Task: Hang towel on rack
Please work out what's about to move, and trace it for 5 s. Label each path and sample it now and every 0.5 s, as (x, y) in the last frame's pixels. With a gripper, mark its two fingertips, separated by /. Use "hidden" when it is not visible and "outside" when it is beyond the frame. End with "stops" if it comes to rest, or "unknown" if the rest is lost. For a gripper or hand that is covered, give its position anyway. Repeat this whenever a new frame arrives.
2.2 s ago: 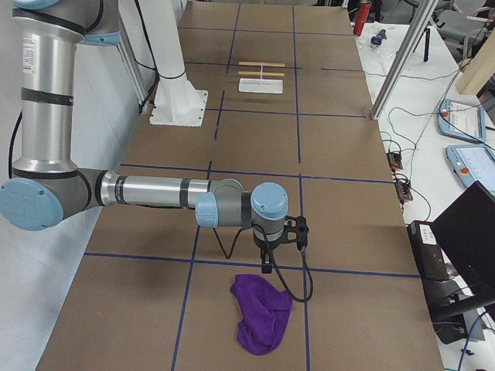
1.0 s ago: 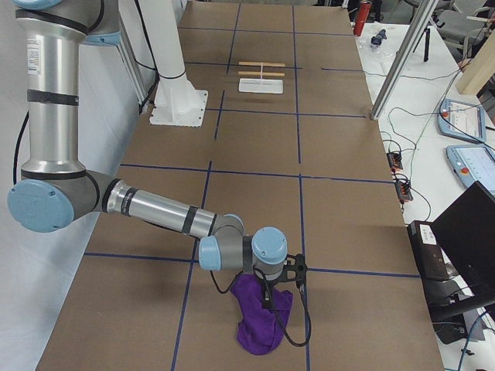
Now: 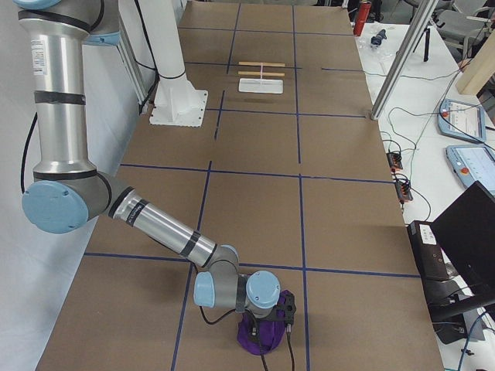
purple towel: (262, 312) (262, 312) (262, 312) (262, 312) (266, 311) (274, 309) (283, 306) (309, 253) (337, 194) (341, 142) (311, 97)
robot's left gripper: outside outside outside outside outside outside outside outside outside outside (303, 1)/(303, 1)
robot's right gripper: (255, 302)/(252, 331) (255, 303)/(252, 332) (253, 304)/(250, 333) (252, 304)/(248, 333) (250, 311)/(248, 327) (254, 315)/(254, 318) (276, 299)/(276, 302) (315, 254)/(315, 257) (346, 186)/(347, 189) (345, 123)/(346, 125) (314, 77)/(315, 79)

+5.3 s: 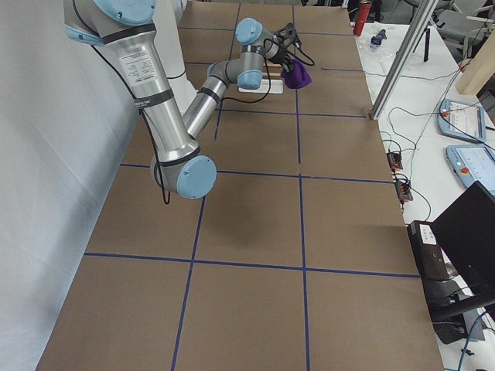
purple towel: (296, 74) (284, 64) (272, 54) (266, 49) (267, 49) (267, 48) (267, 48) (266, 49) (265, 49) (263, 64) (261, 79)
robot's left gripper: (305, 8)/(306, 5) (299, 30)/(301, 24) (291, 41)/(297, 34) (284, 47)/(291, 39) (276, 50)/(283, 43) (273, 51)/(280, 44) (272, 52)/(278, 46) (274, 52)/(275, 51) stops
robot's right gripper: (293, 65)/(293, 67) (263, 51)/(264, 53) (259, 43)/(260, 45) (260, 40)/(261, 41) (260, 39)/(261, 41) (260, 38)/(261, 40) (260, 38)/(262, 40) (261, 38)/(262, 40) (260, 35)/(263, 40) (255, 30)/(264, 46) (250, 39)/(260, 55)

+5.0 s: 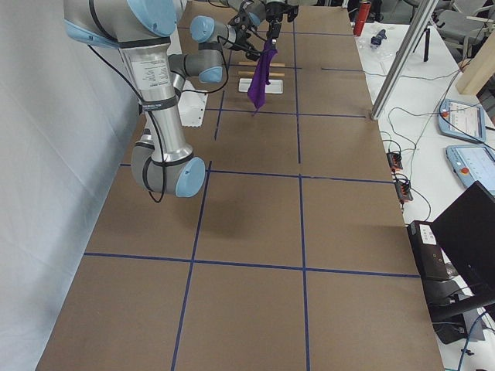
purple towel: (261, 79) (261, 75) (261, 72) (255, 78) (249, 85) (250, 83) (255, 76) (260, 71) (264, 69) (264, 76) (264, 76)
robot's left gripper: (272, 51)/(272, 50) (273, 48)/(273, 48) (265, 51)/(265, 51) (252, 66)/(252, 66) (253, 64)/(253, 64) (257, 60)/(257, 60) (263, 50)/(264, 50) (270, 42)/(270, 42) (271, 44)/(271, 45) (270, 46)/(272, 50) (271, 39)/(274, 49)
robot's right gripper: (250, 38)/(261, 55) (254, 69)/(265, 85) (271, 128)/(284, 143) (264, 189)/(273, 211) (251, 209)/(257, 232) (251, 209)/(255, 232) (265, 201)/(269, 224) (269, 201)/(274, 224) (270, 200)/(275, 223) stops

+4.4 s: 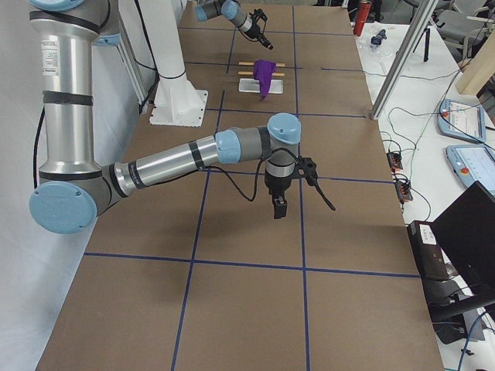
robot's left gripper: (270, 46)/(272, 49) (269, 41)/(273, 50) (282, 25)/(282, 36) (292, 11)/(290, 22) outside/(291, 8) outside/(281, 0) outside/(275, 0) outside stops
robot's right gripper: (272, 195)/(277, 217) (271, 197)/(276, 219) (271, 197)/(275, 220) (271, 198)/(275, 222) (273, 204)/(273, 230) (274, 211)/(273, 237) (274, 216)/(272, 243) (272, 225)/(270, 253) (272, 227)/(269, 255) (271, 228)/(268, 256) (268, 236)/(267, 264)

